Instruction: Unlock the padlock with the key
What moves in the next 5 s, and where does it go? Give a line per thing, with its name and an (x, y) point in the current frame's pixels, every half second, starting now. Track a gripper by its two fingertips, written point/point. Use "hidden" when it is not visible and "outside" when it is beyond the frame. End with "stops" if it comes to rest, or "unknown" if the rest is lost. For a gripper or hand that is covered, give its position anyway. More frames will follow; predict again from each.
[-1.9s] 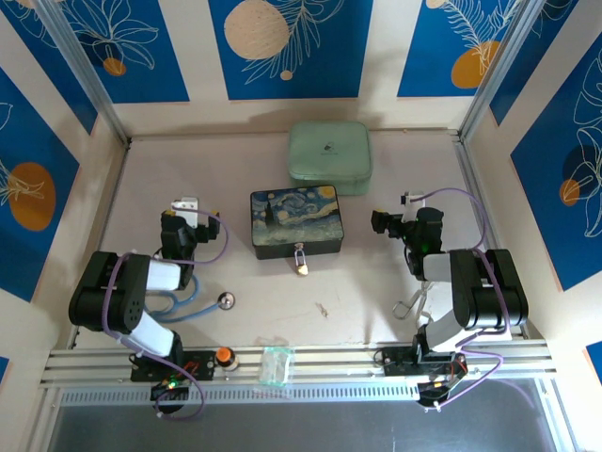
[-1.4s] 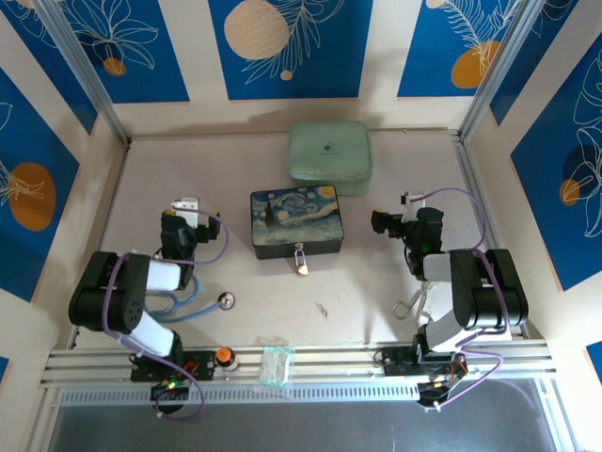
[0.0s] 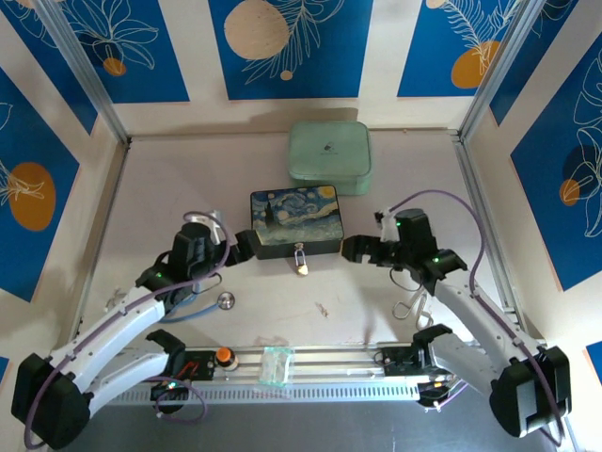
robot's left gripper: (231, 246)/(257, 237) (265, 278)/(293, 274) (272, 290)/(299, 283) (269, 289)/(295, 280) (265, 294)/(291, 285) (288, 290)/(306, 286) (300, 288)/(310, 285) (302, 283)/(312, 279) (308, 286)/(315, 284) (312, 286)/(315, 285) (294, 282)/(303, 279)
robot's right gripper: (345, 247)/(370, 249) (325, 299)/(342, 294) (321, 313)/(333, 309) (327, 314)/(335, 310) (332, 311)/(332, 311) (328, 310)/(328, 310) (320, 301)/(320, 301) stops

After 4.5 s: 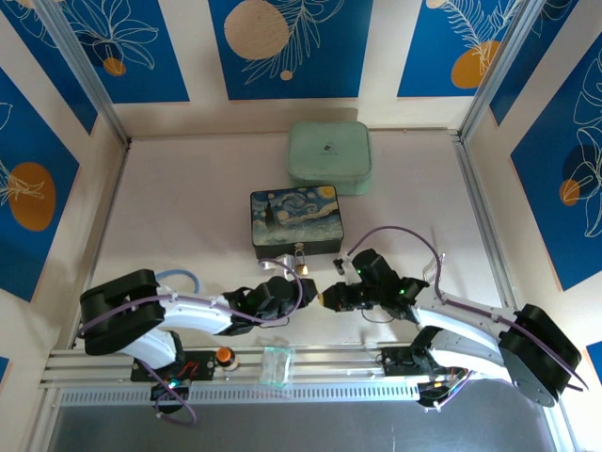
small silver key: (319, 298) (319, 299) (318, 297) (315, 294) (305, 281) (299, 275) (293, 269) stops
robot's left gripper: (312, 286)/(315, 285) (294, 282)/(303, 279) (311, 289)/(316, 288) (315, 287)/(315, 287) (301, 270)/(301, 270) (290, 258)/(290, 258) stops
robot's right gripper: (322, 299)/(322, 299) (322, 303)/(322, 303) (320, 302)/(320, 302) (318, 300)/(324, 300) (308, 256)/(320, 262) (300, 257)/(304, 261) (295, 262)/(297, 265) (295, 267)/(296, 269) stops

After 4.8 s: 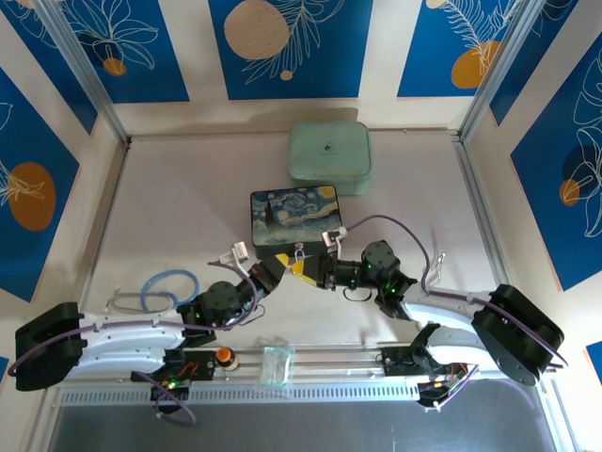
small silver key: (291, 268) (290, 268) (301, 267) (317, 266) (332, 271) (331, 276) (325, 277) (319, 277) (315, 275) (312, 274) (309, 274)
robot's left gripper: (285, 256)/(285, 256) (285, 258)/(285, 258) (276, 263)/(283, 257) (262, 264)/(290, 260) (283, 269)/(306, 273) (295, 266)/(308, 268) (304, 265)/(306, 265) (302, 266)/(304, 265) (301, 267)/(302, 266) stops
robot's right gripper: (293, 266)/(295, 269) (292, 269)/(292, 270) (293, 269)/(293, 269) (322, 268)/(322, 268) (336, 273)/(336, 273) (336, 278)/(336, 278) (329, 280)/(329, 280) (321, 277)/(321, 277) (320, 276)/(320, 276) (314, 277)/(314, 277) (313, 275)/(313, 275)

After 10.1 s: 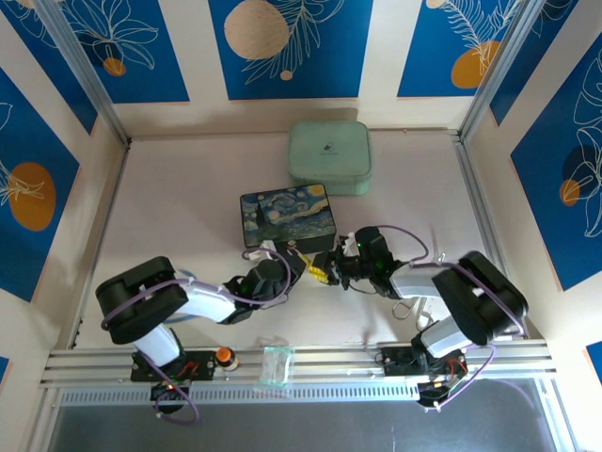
small silver key: (310, 268) (316, 275) (314, 282) (310, 288) (308, 289) (308, 286) (312, 282) (308, 284) (300, 287) (294, 289) hidden
brass padlock: (303, 259) (307, 265) (305, 271) (301, 275) (300, 275) (300, 272) (304, 270) hidden hidden hidden hidden
Starry Night tin box: (288, 221) (296, 228) (296, 232) (295, 234) (294, 235) (293, 234) (296, 232) (295, 231) (291, 230) stops
robot's left gripper: (304, 262)/(305, 261) (312, 272)/(313, 271) (309, 276)/(310, 275) (302, 279)/(303, 278) (302, 279)/(303, 278) (302, 278)/(303, 277) (307, 274)/(308, 273) (304, 280)/(304, 279) (300, 280)/(302, 279) (286, 278)/(290, 278) (282, 277)/(286, 276)
robot's right gripper: (308, 265)/(311, 270) (323, 265)/(332, 270) (314, 272)/(339, 266) (312, 290)/(325, 278) (307, 294)/(316, 282) (309, 286)/(309, 285) (314, 283)/(314, 283) (319, 281)/(326, 279) (335, 273)/(352, 273) (359, 267)/(376, 271) (360, 266)/(376, 271)

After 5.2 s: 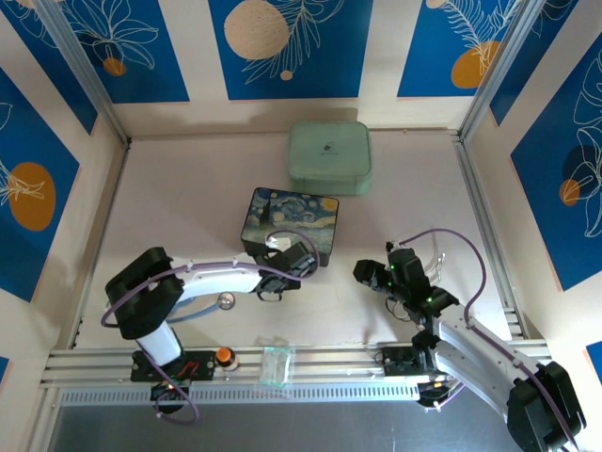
brass padlock: hidden hidden hidden hidden hidden (287, 264) (286, 264) (284, 262) (282, 264) (279, 267) (276, 266)
robot's left gripper: (281, 276)/(285, 276) (279, 275)/(287, 275) (282, 273)/(289, 274) (280, 278)/(293, 280) (267, 282)/(300, 284) (246, 268)/(277, 261) (237, 280)/(262, 269) (239, 282)/(263, 270) (239, 284)/(262, 271) (235, 283)/(260, 270) (234, 281)/(259, 268)
robot's right gripper: (360, 266)/(375, 271) (359, 266)/(375, 272) (358, 266)/(374, 272) (358, 267)/(374, 272) (341, 270)/(367, 272) (298, 275)/(326, 270) (289, 271)/(307, 268) (285, 269)/(297, 267) (287, 268)/(291, 267) (279, 277)/(296, 274) (275, 272)/(290, 270)

